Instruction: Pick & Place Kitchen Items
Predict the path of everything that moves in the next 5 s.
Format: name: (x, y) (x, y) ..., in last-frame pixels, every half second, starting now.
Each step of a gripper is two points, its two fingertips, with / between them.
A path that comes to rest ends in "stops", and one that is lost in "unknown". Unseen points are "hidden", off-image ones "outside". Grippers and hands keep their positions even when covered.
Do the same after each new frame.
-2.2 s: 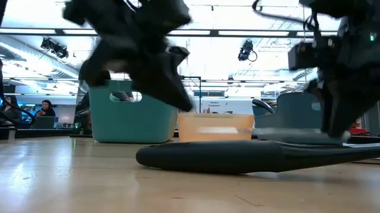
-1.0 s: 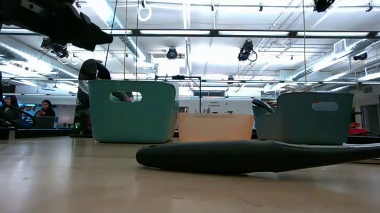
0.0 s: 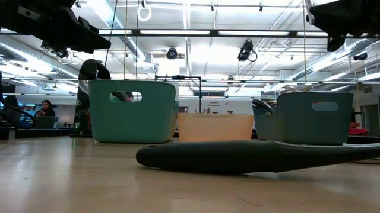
silver table knife: (308, 7) hidden (214, 66) (214, 96) hidden hidden hidden hidden hidden hidden hidden
robot's left gripper: (109, 45)/(108, 44) (109, 43)/(108, 43) (109, 43)/(109, 43) (105, 41)/(104, 40) stops
robot's right gripper: (310, 10)/(306, 16) outside (227, 56)/(230, 58) (220, 102)/(224, 103) (221, 124)/(226, 124) (224, 138)/(228, 138) (217, 135)/(227, 135) (213, 80)/(220, 82) outside (275, 2)/(275, 2) (290, 23)/(290, 24)

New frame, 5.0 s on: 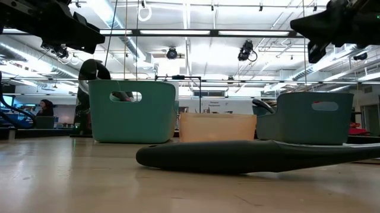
black serving spoon: (261, 156) (261, 156) (261, 156) (261, 156) (261, 156) (273, 156) (273, 105) (255, 31) hidden (330, 23) (327, 38)
robot's right gripper: (290, 23)/(290, 24) (296, 17)/(293, 22) outside outside outside outside outside outside outside outside (318, 4)/(314, 11)

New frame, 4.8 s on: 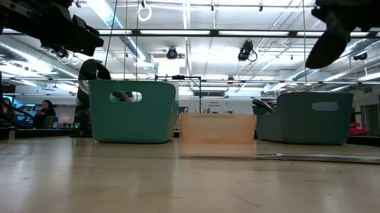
black serving spoon: (330, 40) (322, 34) (311, 24) (300, 23) (285, 54) (278, 81) (281, 100) (282, 110) (283, 112) (285, 114) (288, 115)
grey-blue plastic basket: (305, 119) (305, 119) (305, 119) (305, 119) (305, 119) (305, 119) (306, 118) (308, 117) (312, 118) (315, 119) (319, 119)
robot's right gripper: (317, 1)/(312, 9) (312, 3)/(309, 9) outside (278, 2)/(280, 5) (269, 51)/(273, 53) (275, 88)/(278, 89) (281, 105)/(285, 107) (285, 112)/(289, 113) (269, 95)/(273, 97) (286, 59)/(286, 65) (320, 80)/(316, 83)

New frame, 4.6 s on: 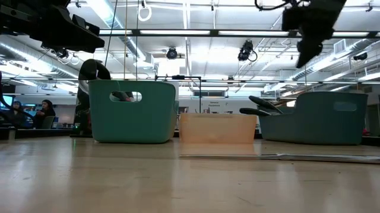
black serving spoon: (285, 115) (289, 115) (292, 115) (296, 115) (294, 115) stops
grey-blue plastic basket: (316, 119) (320, 119) (324, 119) (328, 119) (323, 119) (319, 119) stops
robot's right gripper: (297, 62)/(296, 69) (326, 84)/(321, 87) (337, 112)/(333, 112) (330, 124)/(329, 124) (328, 126)/(328, 126) (313, 123)/(314, 123) (312, 122)/(312, 122) (312, 122)/(313, 123) (314, 121)/(315, 123) (309, 119)/(310, 120) (269, 80)/(272, 84)

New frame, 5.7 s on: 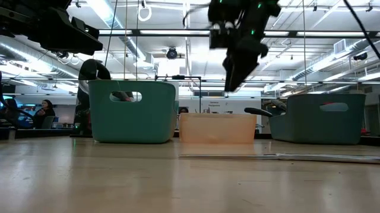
translucent orange bin: (218, 128) (218, 128) (218, 128) (218, 128) (222, 128) (227, 128) stops
robot's right gripper: (230, 90)/(226, 92) (232, 118)/(228, 116) (232, 128)/(230, 127) (234, 131)/(234, 131) (240, 132)/(240, 132) (244, 132)/(245, 132) (248, 132)/(248, 132) (249, 132)/(248, 132) (238, 109)/(239, 109) (229, 37)/(229, 40) (245, 27)/(245, 28)

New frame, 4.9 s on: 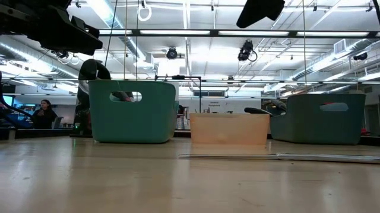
silver table knife: (285, 157) (285, 157) (285, 157) (283, 158) (263, 159) (258, 160) (258, 160) (258, 160) (258, 160) (254, 159) (249, 159)
robot's left gripper: (100, 46)/(99, 45) (99, 38)/(98, 38) (89, 25)/(87, 24) (84, 12)/(83, 12) (104, 24)/(104, 24) (142, 105)/(142, 105) (149, 140)/(148, 140) (146, 149)/(146, 149) (148, 157)/(148, 157) (139, 170)/(139, 170) (135, 174)/(135, 174)
robot's right gripper: (240, 27)/(240, 28) (318, 116)/(315, 117) (338, 162)/(322, 155) (331, 167)/(323, 164) (313, 183)/(309, 182) (314, 184)/(309, 182) (312, 183)/(308, 181) (310, 183)/(306, 181) (309, 183)/(305, 180) (312, 157)/(303, 156) (364, 168)/(336, 166)

